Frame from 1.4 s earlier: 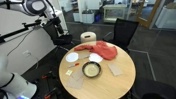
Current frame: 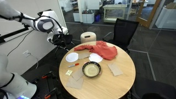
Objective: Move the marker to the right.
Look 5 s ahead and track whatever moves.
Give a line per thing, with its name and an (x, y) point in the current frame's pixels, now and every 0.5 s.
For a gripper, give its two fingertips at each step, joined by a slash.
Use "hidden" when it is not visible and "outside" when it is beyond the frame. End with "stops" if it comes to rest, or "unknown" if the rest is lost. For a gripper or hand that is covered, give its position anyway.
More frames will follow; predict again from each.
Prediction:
marker with red cap: (73, 65) (73, 65) (73, 65) (73, 65) (73, 65) (73, 65) (74, 65) (74, 65) (78, 56) (85, 55) (90, 61)
gripper: (67, 49)/(66, 44) (69, 56)/(68, 51) (71, 61)/(70, 56) (75, 63)/(73, 58) (75, 65)/(74, 60) (74, 67)/(73, 62) (74, 68)/(73, 65) (74, 67)/(74, 66) (78, 57)/(78, 56) (85, 56)/(85, 55) (89, 64)/(89, 62)

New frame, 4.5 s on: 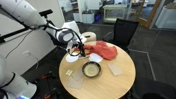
marker with red cap: (85, 55) (90, 62) (91, 72) (91, 78) (93, 80) (95, 82) (97, 85) (97, 86) (97, 86) stops
gripper: (85, 57)/(85, 55) (89, 64)/(90, 63) (90, 74)/(90, 72) (90, 80)/(90, 78) (93, 82)/(93, 80) (95, 84)/(95, 82) (96, 87)/(96, 85) (96, 88)/(96, 86) (97, 89)/(97, 85) (100, 89)/(99, 80) (102, 79)/(101, 70)

